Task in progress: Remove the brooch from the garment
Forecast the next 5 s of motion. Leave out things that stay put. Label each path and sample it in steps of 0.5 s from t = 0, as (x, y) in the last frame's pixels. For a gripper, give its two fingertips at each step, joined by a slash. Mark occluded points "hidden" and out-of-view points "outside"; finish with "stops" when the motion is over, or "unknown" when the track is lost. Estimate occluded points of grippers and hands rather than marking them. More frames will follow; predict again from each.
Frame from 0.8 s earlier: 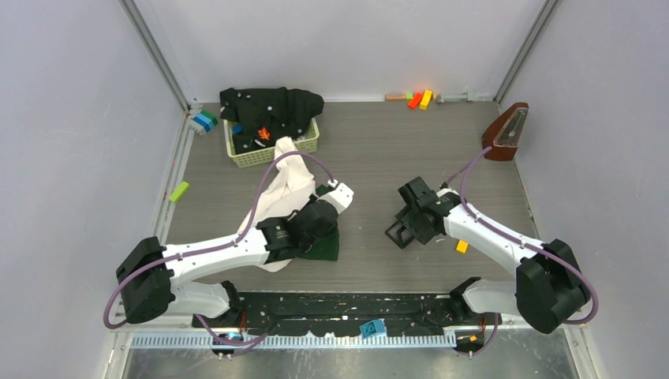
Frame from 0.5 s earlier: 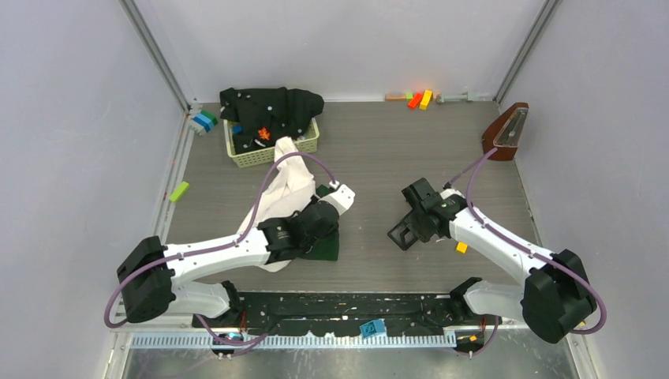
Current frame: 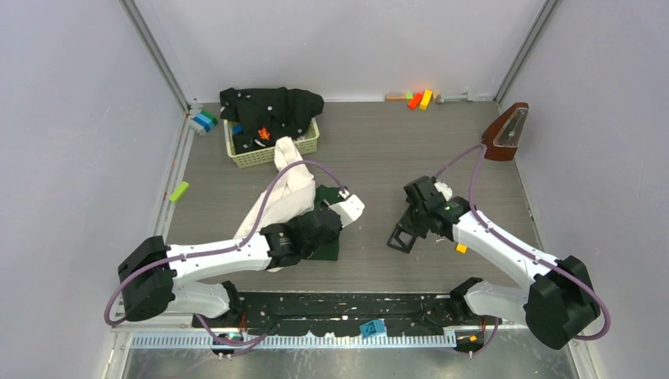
small black square display box: (402, 238) (367, 230) (363, 229) stops
robot's left gripper: (330, 214)/(331, 215) (340, 231)/(341, 232) (348, 231)/(348, 232) (351, 226)/(351, 227) stops
robot's right gripper: (400, 227)/(401, 228) (366, 221)/(368, 221) (354, 220)/(354, 220) (356, 224)/(357, 225) (361, 224)/(368, 227) (362, 227)/(369, 229) (357, 226)/(362, 228) (359, 229)/(360, 229) (356, 226)/(357, 226) (359, 226)/(359, 226) (365, 224)/(365, 224)

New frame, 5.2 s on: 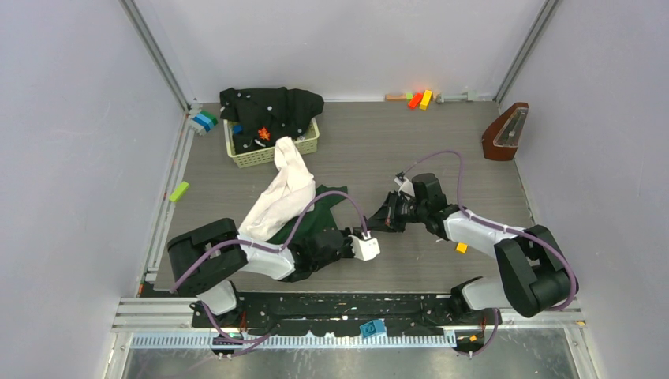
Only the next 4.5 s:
small black square display box: (362, 228) (362, 228) (368, 229) (377, 228) (380, 218) (380, 191) (388, 173) stops
robot's left gripper: (355, 230)/(355, 231) (357, 230)/(358, 235) (355, 226)/(361, 244) (343, 214)/(352, 225) (339, 219)/(348, 229) (334, 216)/(344, 225) (331, 214)/(343, 225) (274, 180)/(305, 188) (225, 200)/(254, 196) (225, 189)/(254, 187)
robot's right gripper: (366, 225)/(366, 225) (366, 226)/(366, 226) (370, 225)/(370, 226) (377, 222)/(377, 222) (372, 214)/(373, 214) (374, 182)/(374, 182) (376, 165)/(389, 170) (428, 165)/(452, 173) (445, 194)/(466, 200) (444, 180)/(472, 188)

